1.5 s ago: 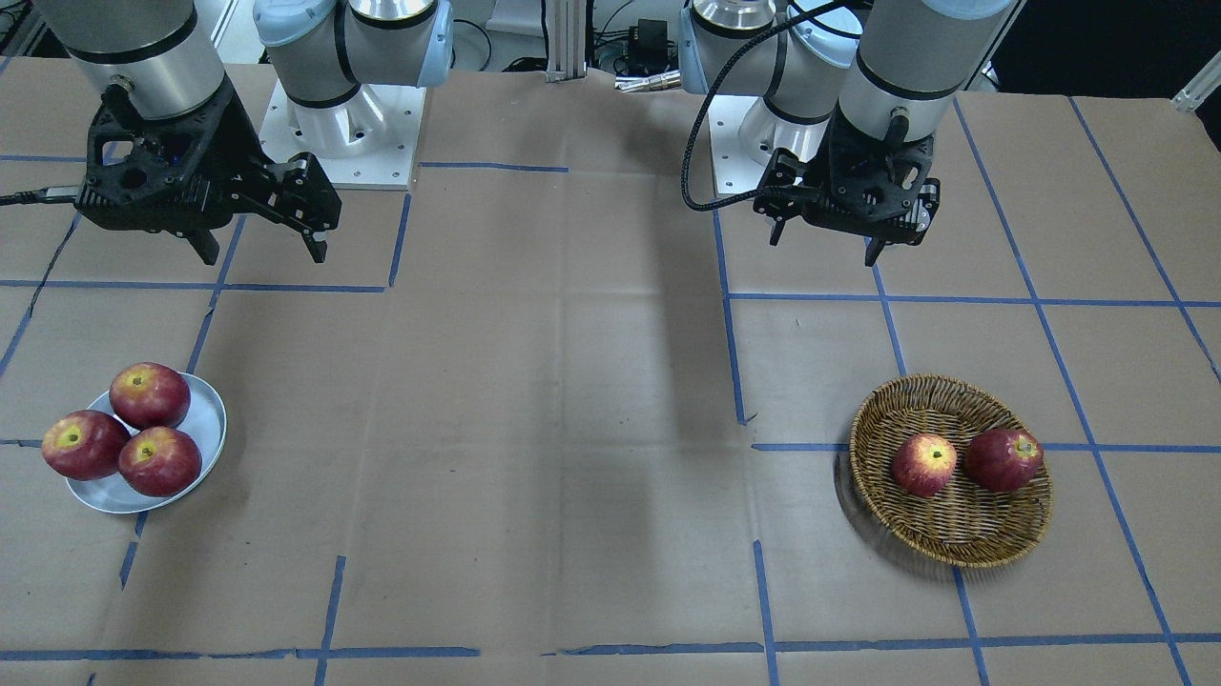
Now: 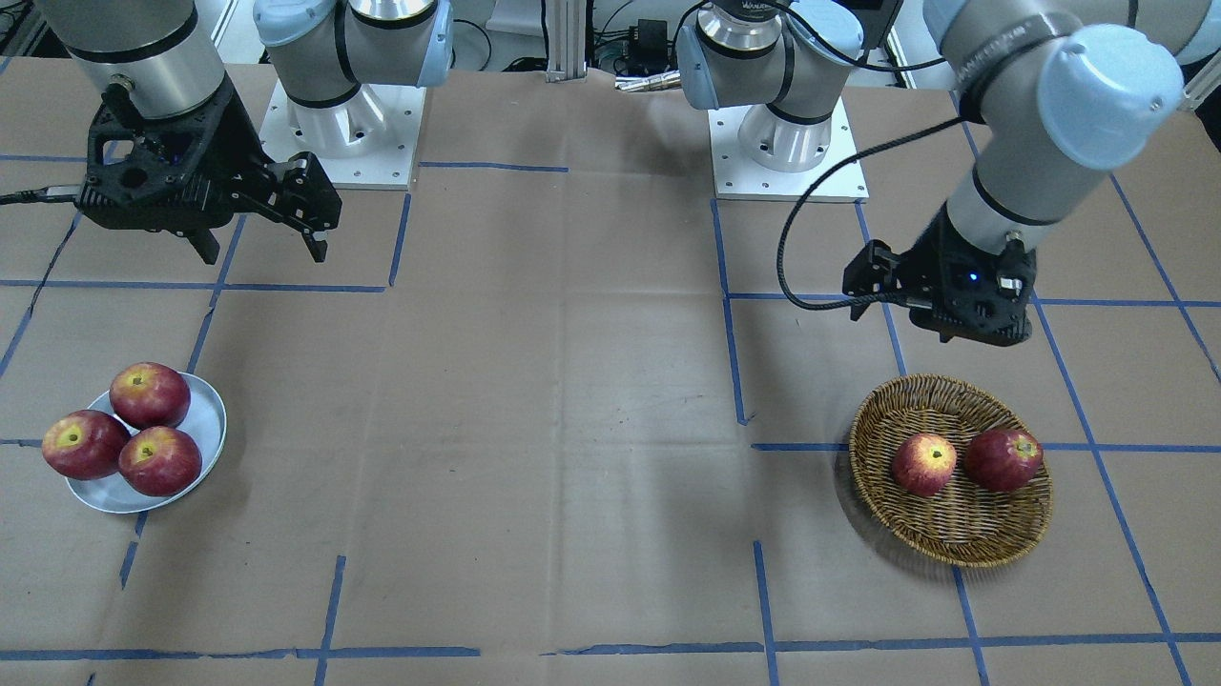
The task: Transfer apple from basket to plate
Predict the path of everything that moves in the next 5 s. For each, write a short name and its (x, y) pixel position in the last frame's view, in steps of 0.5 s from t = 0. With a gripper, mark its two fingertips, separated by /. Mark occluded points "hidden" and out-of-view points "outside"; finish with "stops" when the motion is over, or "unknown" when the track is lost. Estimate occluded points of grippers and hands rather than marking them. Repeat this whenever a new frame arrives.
red-yellow apple: (923, 463) (923, 463) (923, 463) (924, 464) (929, 469) (878, 462) (779, 452) (677, 447) (575, 442) (559, 448) (557, 450)
robot's left gripper: (935, 333)/(854, 313) (972, 431)/(899, 405) (954, 467)/(889, 437) (954, 476)/(890, 447) (949, 481)/(906, 464) (914, 465)/(875, 456) (762, 446)/(722, 441) (632, 447)/(593, 441) (588, 447)/(549, 442) (576, 455)/(538, 449) (580, 454)/(529, 446)

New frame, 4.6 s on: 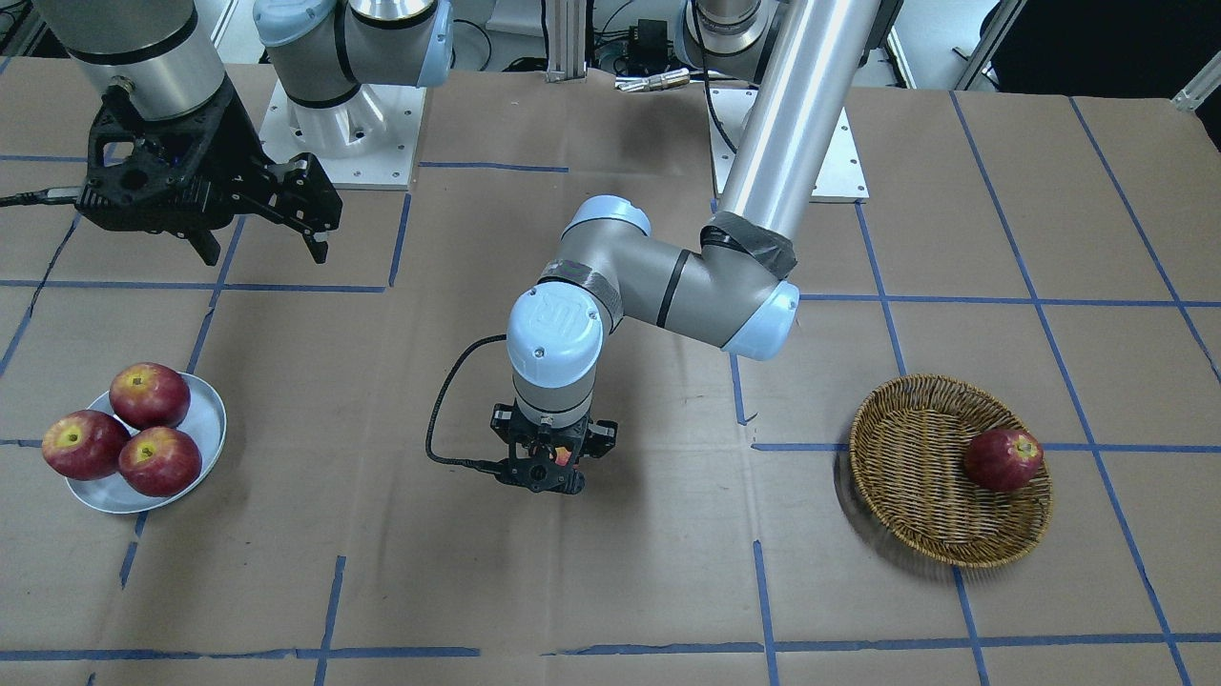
red-yellow apple: (557, 450) (557, 450) (557, 450) (557, 450) (557, 450) (557, 450) (557, 450) (557, 449) (555, 448) (554, 446) (421, 430)
robot's left gripper: (575, 455)/(536, 449) (584, 454)/(526, 445) (617, 427)/(541, 415) (763, 321)/(677, 308) (830, 232)/(742, 216) (831, 221)/(743, 205) (831, 224)/(744, 211) stops
robot's right gripper: (319, 256)/(221, 258) (319, 256)/(221, 258) (319, 256)/(221, 258) (320, 256)/(222, 258) (361, 281)/(267, 280) (508, 352)/(424, 349) (579, 420)/(503, 417) (587, 454)/(517, 451) (585, 455)/(519, 452) (572, 457)/(533, 455) (544, 444)/(505, 442)

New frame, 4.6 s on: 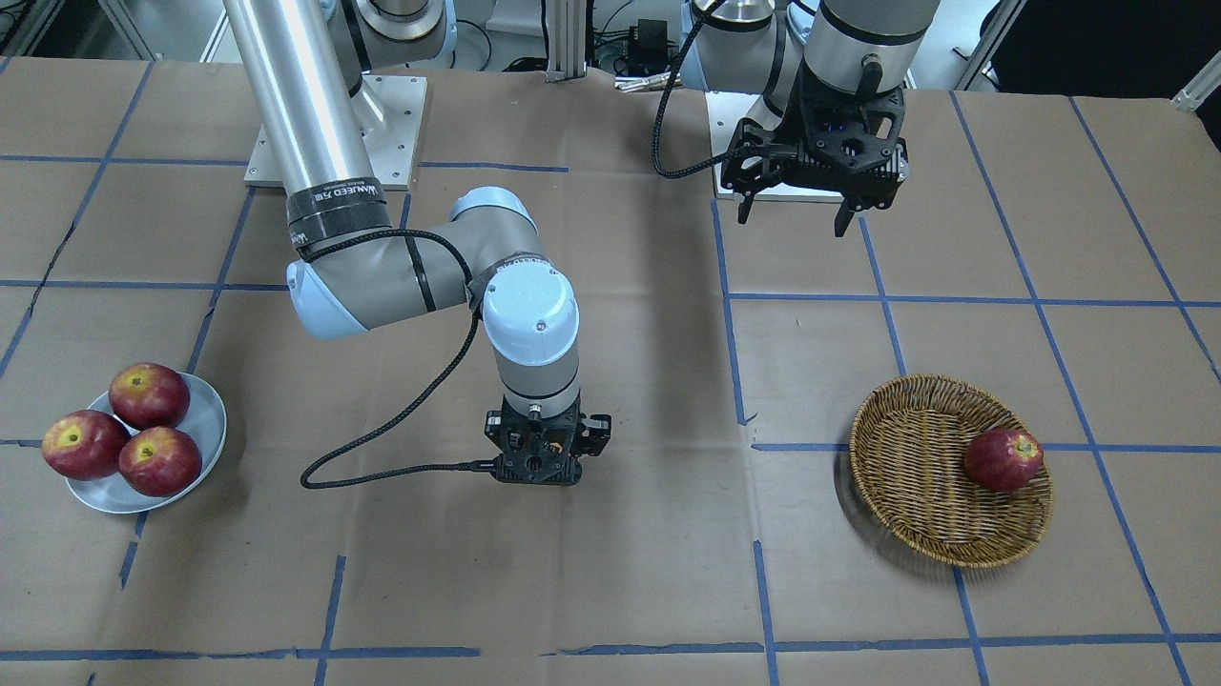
red-yellow apple: (553, 446) (389, 426) (225, 406) (90, 391) (68, 395) (82, 404) (95, 414) (105, 419) stops
robot's left gripper: (832, 231)/(745, 220) (835, 232)/(748, 220) (833, 234)/(746, 222) (830, 239)/(744, 228) (823, 243)/(737, 232) stops
robot's right gripper: (571, 457)/(534, 456) (523, 436)/(483, 433) (310, 409)/(263, 408) (109, 393)/(60, 397) (97, 400)/(52, 405) (125, 419)/(81, 425) (126, 426)/(83, 432) (128, 422)/(83, 428) (122, 405)/(36, 416) (134, 364)/(37, 376) (267, 293)/(166, 297)

